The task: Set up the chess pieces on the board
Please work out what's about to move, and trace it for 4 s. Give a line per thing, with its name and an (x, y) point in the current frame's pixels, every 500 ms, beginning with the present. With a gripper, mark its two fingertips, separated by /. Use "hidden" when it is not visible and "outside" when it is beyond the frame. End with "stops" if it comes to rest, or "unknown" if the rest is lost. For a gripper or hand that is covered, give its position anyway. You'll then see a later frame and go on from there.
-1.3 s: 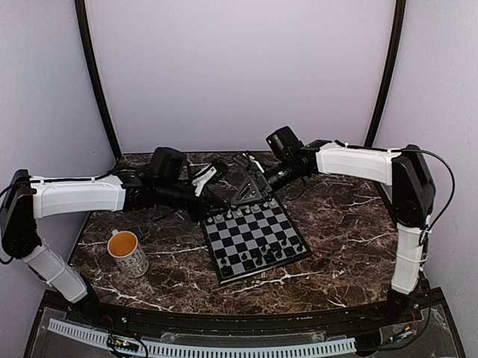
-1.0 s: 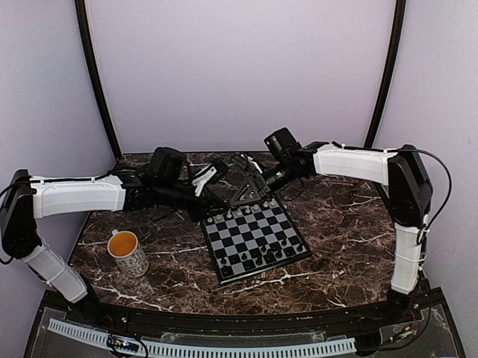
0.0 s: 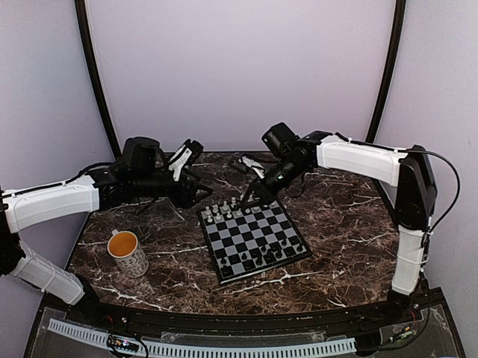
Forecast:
robot's left gripper: (200, 180)/(212, 192) (190, 176)/(204, 183) (190, 176)/(204, 183) (190, 176)/(204, 183) (191, 177)/(205, 185) (192, 178)/(205, 185) (192, 178)/(205, 186) (174, 169)/(198, 181) (153, 164)/(181, 171)
robot's right gripper: (241, 207)/(242, 206) (237, 251)/(237, 249) (240, 265)/(240, 263) (242, 267)/(241, 265) (242, 268)/(241, 266) (240, 268)/(239, 263) (240, 267)/(239, 257) (283, 167)/(299, 142) (337, 141)/(363, 136)

